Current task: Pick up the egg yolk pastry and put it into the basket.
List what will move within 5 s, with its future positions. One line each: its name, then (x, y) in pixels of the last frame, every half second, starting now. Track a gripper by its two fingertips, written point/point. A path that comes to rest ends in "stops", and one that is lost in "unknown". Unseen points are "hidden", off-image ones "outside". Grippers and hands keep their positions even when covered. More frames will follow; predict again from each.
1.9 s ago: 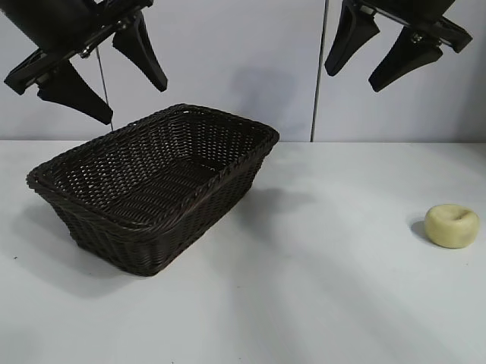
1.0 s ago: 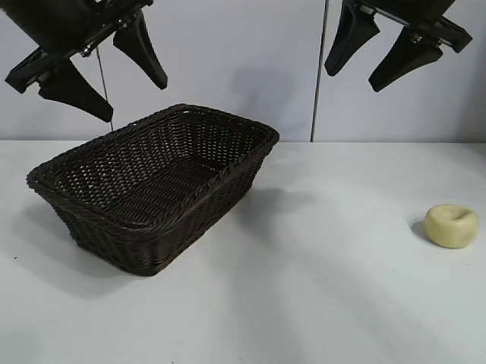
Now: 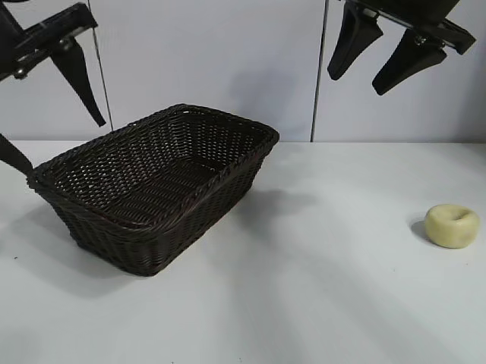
dark wicker basket: (153, 188) (153, 188) (153, 188) (153, 188) (167, 190) (190, 182) (211, 176) (214, 188) (219, 199) (224, 209) (224, 210)
robot's left gripper: (52, 184)/(103, 151) (57, 209)/(98, 172) (62, 224)/(102, 189) (72, 252)/(108, 220) (87, 239)/(94, 233) (89, 237)/(97, 230) (113, 187)/(120, 183) (116, 182)/(124, 179) (137, 191)/(144, 189) (139, 204)/(145, 202) (116, 208)/(154, 198)

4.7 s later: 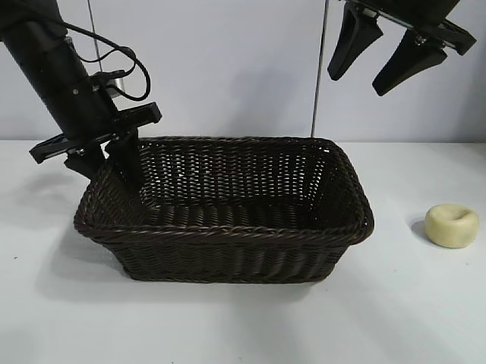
pale yellow egg yolk pastry: (452, 226) (452, 226) (452, 226) (452, 226) (452, 226) (452, 226) (452, 226) (452, 226) (452, 226) (452, 221) (444, 169)
robot's left gripper: (131, 207)/(153, 200) (105, 184)/(144, 175) (89, 97)/(132, 82) (136, 121)/(178, 98) (142, 139)/(183, 117) stops
robot's right gripper: (334, 90)/(364, 101) (334, 90)/(364, 101) (334, 90)/(364, 102) (334, 91)/(364, 102) (334, 92)/(365, 104) (403, 108)/(436, 118) (468, 123)/outside (448, 186)/(482, 194) (434, 229)/(467, 237) (449, 233)/(453, 234) (440, 169)/(442, 169)

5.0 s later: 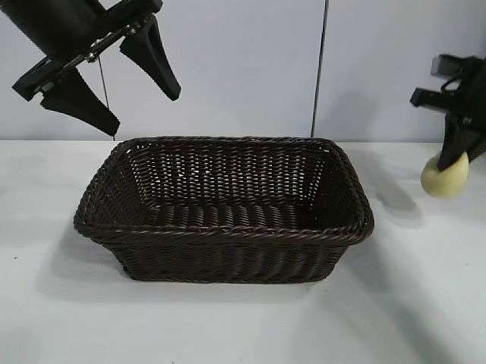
pale yellow egg yolk pastry: (445, 174) (432, 101) (350, 105) (288, 123) (278, 165) (275, 213) stops
robot's right gripper: (440, 180)/(442, 181) (424, 105)/(425, 106) (341, 113)/(343, 114) (280, 129)/(282, 129) (272, 168)/(273, 168) (256, 166)/(289, 172) (255, 153)/(294, 161) (293, 97)/(331, 109) (314, 63)/(354, 77) (317, 84)/(357, 97) (317, 84)/(357, 97)

